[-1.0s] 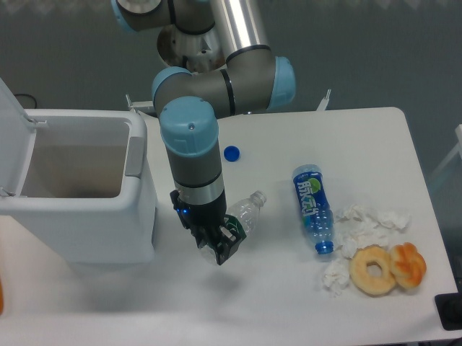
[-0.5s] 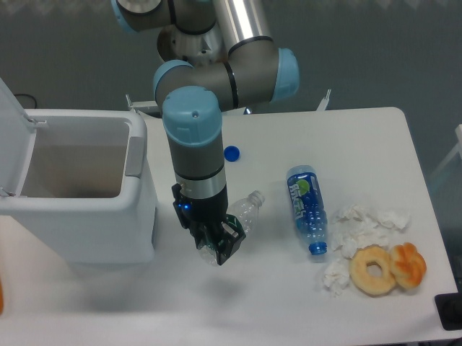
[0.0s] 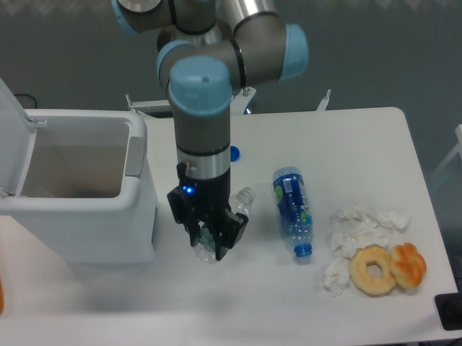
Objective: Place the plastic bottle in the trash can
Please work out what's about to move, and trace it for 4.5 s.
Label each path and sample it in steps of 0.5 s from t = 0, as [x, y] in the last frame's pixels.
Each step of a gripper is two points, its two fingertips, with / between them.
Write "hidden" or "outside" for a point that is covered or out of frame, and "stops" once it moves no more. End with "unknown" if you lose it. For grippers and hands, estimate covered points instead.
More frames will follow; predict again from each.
clear bottle with green label: [220, 228] [207, 211] [201, 194] [178, 167] [119, 148] [71, 153] [56, 166] [73, 186] [79, 186] [74, 187]
blue bottle with blue cap: [293, 210] [290, 210] [293, 210] [305, 208] [305, 208] [295, 210] [288, 210] [293, 210] [303, 208] [306, 208]
black two-finger gripper: [194, 244]/[220, 258] [184, 227]/[217, 238] [181, 207]/[219, 218] [156, 173]/[196, 187] [90, 151]/[132, 170] [41, 155]/[80, 177] [25, 163]/[60, 186] [17, 162]/[52, 187] [21, 149]/[80, 178] [63, 157]/[121, 190]

